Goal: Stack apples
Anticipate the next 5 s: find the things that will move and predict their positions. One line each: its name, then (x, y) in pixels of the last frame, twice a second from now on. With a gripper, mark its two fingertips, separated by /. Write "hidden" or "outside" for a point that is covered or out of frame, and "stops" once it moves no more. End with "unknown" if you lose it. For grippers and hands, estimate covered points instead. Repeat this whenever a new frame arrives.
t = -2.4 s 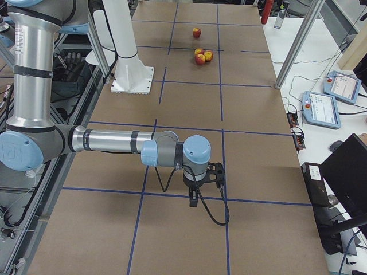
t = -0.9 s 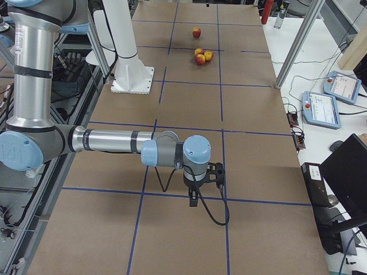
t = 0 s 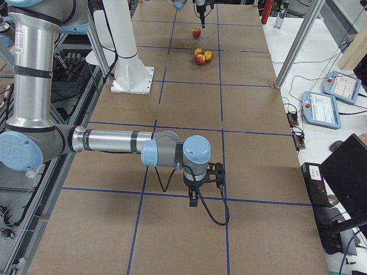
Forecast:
red-yellow apple: (197, 33) (197, 33) (197, 33) (197, 33) (197, 33) (201, 32) (205, 32) (207, 38) (206, 43) (204, 46) (203, 47)
robot's left gripper: (203, 26)/(204, 31) (201, 29)/(202, 34) (198, 31)/(199, 37) (197, 33)/(197, 38) (196, 34)/(196, 39) (198, 33)/(197, 38) (204, 34)/(205, 38) (207, 41)/(210, 45) (203, 47)/(206, 51) (201, 49)/(205, 53) (201, 50)/(204, 54)

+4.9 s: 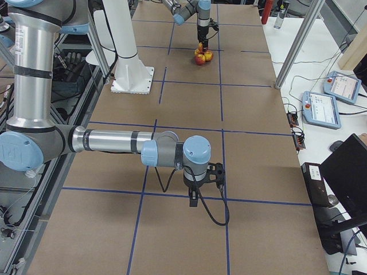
robot's left gripper: (201, 50)/(204, 54) (201, 51)/(204, 55) (201, 51)/(204, 55) (201, 50)/(205, 55) (205, 45)/(209, 50) (215, 30)/(219, 34) (215, 7)/(214, 13) outside stops

